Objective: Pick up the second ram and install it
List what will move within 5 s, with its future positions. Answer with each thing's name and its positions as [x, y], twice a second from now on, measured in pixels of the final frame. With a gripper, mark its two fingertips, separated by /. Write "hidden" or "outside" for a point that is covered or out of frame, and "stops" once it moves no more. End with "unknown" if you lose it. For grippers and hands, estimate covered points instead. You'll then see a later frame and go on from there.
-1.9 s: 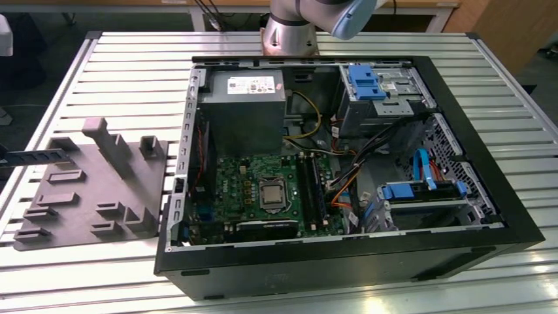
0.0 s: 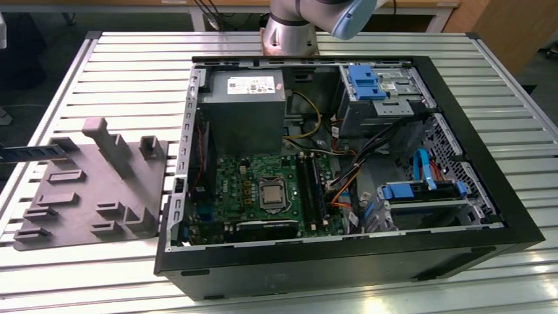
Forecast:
RAM stick: [14, 154] [13, 154] [13, 153] [12, 152] [11, 151] [11, 150] [10, 150] [10, 148] stops

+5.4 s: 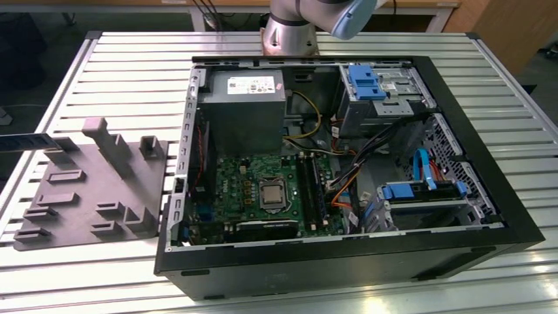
RAM stick: [7, 143] [6, 142] [6, 140] [5, 139] [4, 137] [4, 136] [3, 134] [3, 133] [2, 131] stops

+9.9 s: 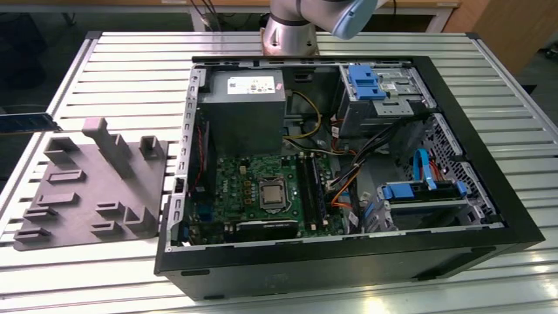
RAM stick: [4, 124] [4, 124] [5, 124] [6, 124] [7, 124] [9, 124] [11, 124] [12, 124] [14, 124] stops

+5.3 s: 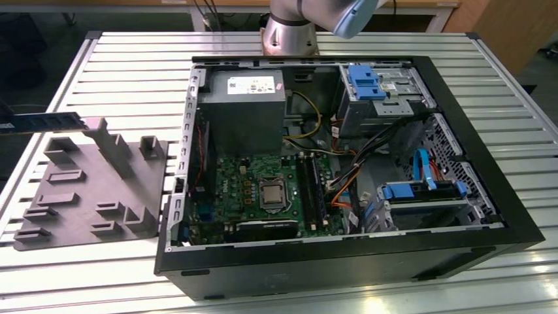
RAM stick: [19, 124] [22, 124] [24, 124] [26, 124] [29, 124] [31, 123] [34, 123] [36, 123] [39, 123] [41, 123] [44, 123]
black robot gripper: [11, 122]/[14, 118] [14, 122]/[16, 118] [16, 122]/[19, 118] [18, 122]/[21, 118] [21, 122]/[23, 118] [23, 122]/[26, 117] [26, 121]/[29, 117] [29, 121]/[32, 117] [32, 121]/[34, 117] [34, 121]/[37, 117] [37, 121]/[40, 117]

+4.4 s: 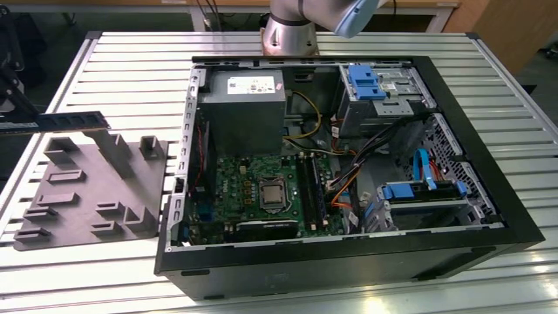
RAM stick: [41, 123] [43, 123] [46, 123] [49, 123] [52, 123] [55, 122] [58, 122] [61, 122] [64, 122] [67, 122] [71, 121]
black robot gripper: [34, 121]/[37, 117] [36, 121]/[39, 117] [39, 121]/[42, 117] [42, 121]/[44, 117] [45, 121]/[47, 117] [48, 120]/[51, 116] [51, 120]/[53, 116] [54, 120]/[56, 116] [57, 120]/[59, 116] [60, 120]/[63, 116] [64, 120]/[66, 115]

